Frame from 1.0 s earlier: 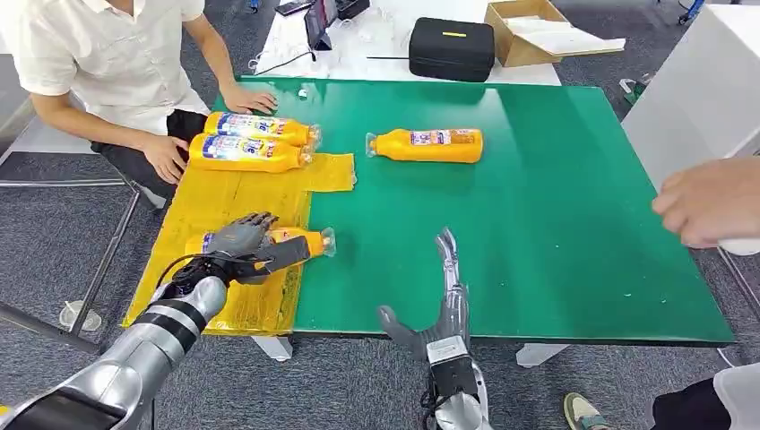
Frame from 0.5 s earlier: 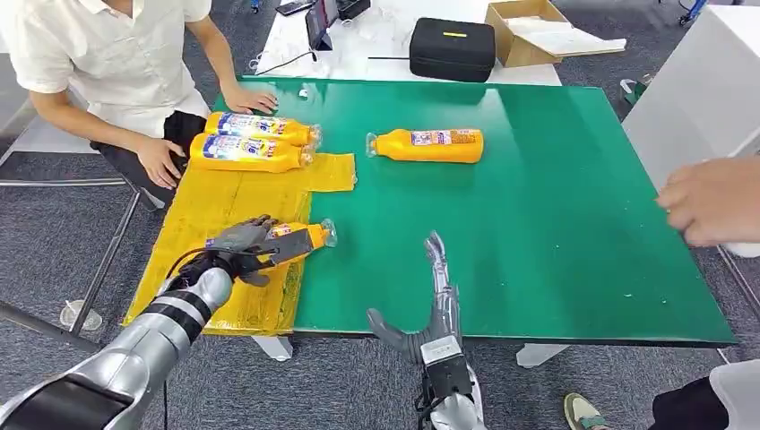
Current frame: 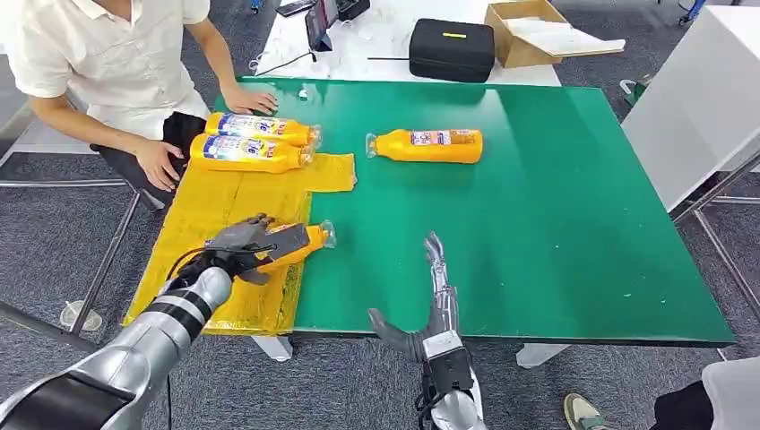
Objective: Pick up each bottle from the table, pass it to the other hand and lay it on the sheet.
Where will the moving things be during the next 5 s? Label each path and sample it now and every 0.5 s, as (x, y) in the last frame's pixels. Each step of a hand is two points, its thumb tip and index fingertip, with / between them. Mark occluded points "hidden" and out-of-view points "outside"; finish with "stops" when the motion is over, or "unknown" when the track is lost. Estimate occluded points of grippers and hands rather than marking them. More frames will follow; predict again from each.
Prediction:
orange juice bottle: (261, 248) (260, 249) (259, 249) (259, 249) (259, 249) (259, 249) (254, 234) (242, 195) (242, 181) stops
orange juice bottle: (427, 145) (427, 145) (427, 145) (437, 204) (444, 248) (444, 249) (444, 248) (444, 245) (444, 244) (435, 238) (414, 237)
left robot hand: (267, 280)/(274, 220) (297, 265)/(295, 204) (321, 259)/(312, 192) (352, 276)/(329, 202) (377, 286)/(342, 210) (386, 282)/(350, 206) (392, 279)/(354, 202) (392, 277)/(355, 200) (391, 273)/(352, 196) (369, 276)/(334, 248) (362, 289)/(337, 256)
right robot hand: (370, 310)/(427, 241) (378, 312)/(436, 245) (386, 312)/(442, 247) (428, 301)/(454, 238) (458, 289)/(465, 229) (461, 281)/(468, 222) (462, 274)/(471, 221) (461, 268)/(473, 227) (463, 267)/(473, 228) (448, 289)/(460, 235) (423, 289)/(438, 234)
left hand of person in white shirt: (184, 157)/(179, 181) (185, 156)/(180, 181) (187, 156)/(181, 181) (190, 156)/(183, 182) (195, 168)/(188, 196) (205, 200)/(197, 228) (214, 205)/(206, 234) (224, 171)/(214, 200) (192, 223)/(190, 233) (194, 216)/(191, 226) (194, 215)/(192, 225)
right hand of person in white shirt: (251, 114)/(272, 113) (281, 96)/(304, 94) (336, 123)/(371, 114) (361, 205)/(399, 197) (339, 220)/(370, 216) (273, 138)/(290, 137) (235, 93)/(243, 95) (236, 102)/(245, 106) (254, 103)/(267, 105) (268, 112)/(283, 114) (270, 112)/(285, 113)
bystander's hand: outside outside outside outside outside outside (742, 126)/(721, 104) (733, 139)/(711, 118) outside outside outside

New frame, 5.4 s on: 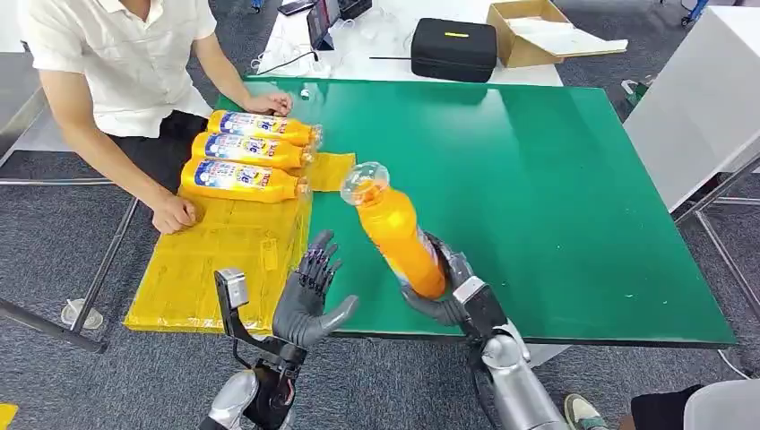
orange juice bottle: (398, 236) (340, 253) (331, 249) (319, 242) (274, 227) (245, 223) (234, 240) (228, 244) (226, 235) (224, 226) (223, 221)
left robot hand: (356, 299)/(340, 261) (369, 287)/(341, 216) (367, 276)/(342, 209) (355, 264)/(321, 211) (310, 242)/(266, 208) (264, 248)/(232, 206) (248, 265)/(245, 216) (241, 267)/(237, 217) (239, 254)/(231, 204) (237, 242)/(224, 192) (236, 234)/(220, 184)
right robot hand: (403, 289)/(422, 233) (361, 310)/(362, 242) (353, 305)/(353, 238) (342, 329)/(348, 235) (342, 336)/(354, 255) (409, 295)/(463, 232) (410, 288)/(478, 225) (401, 294)/(466, 227) (398, 299)/(461, 231) (395, 304)/(456, 235) (393, 306)/(454, 238)
left hand of person in white shirt: (195, 214)/(192, 225) (195, 213)/(192, 223) (194, 214)/(190, 225) (192, 214)/(189, 225) (163, 200)/(156, 215) (161, 163)/(162, 177) (168, 163)/(170, 178) (177, 159)/(178, 174) (177, 156)/(179, 171) stops
right hand of person in white shirt: (272, 112)/(286, 113) (272, 112)/(286, 113) (268, 112)/(283, 114) (268, 112)/(283, 114) (267, 112)/(281, 114) (270, 112)/(285, 114) (270, 112)/(285, 114) (272, 106)/(287, 108) (278, 77)/(292, 73) (284, 48)/(297, 39) (287, 31)/(300, 18)
bystander's hand: outside outside outside outside outside (699, 183)/(683, 204) (671, 171)/(655, 190) (673, 176)/(658, 196) outside outside outside

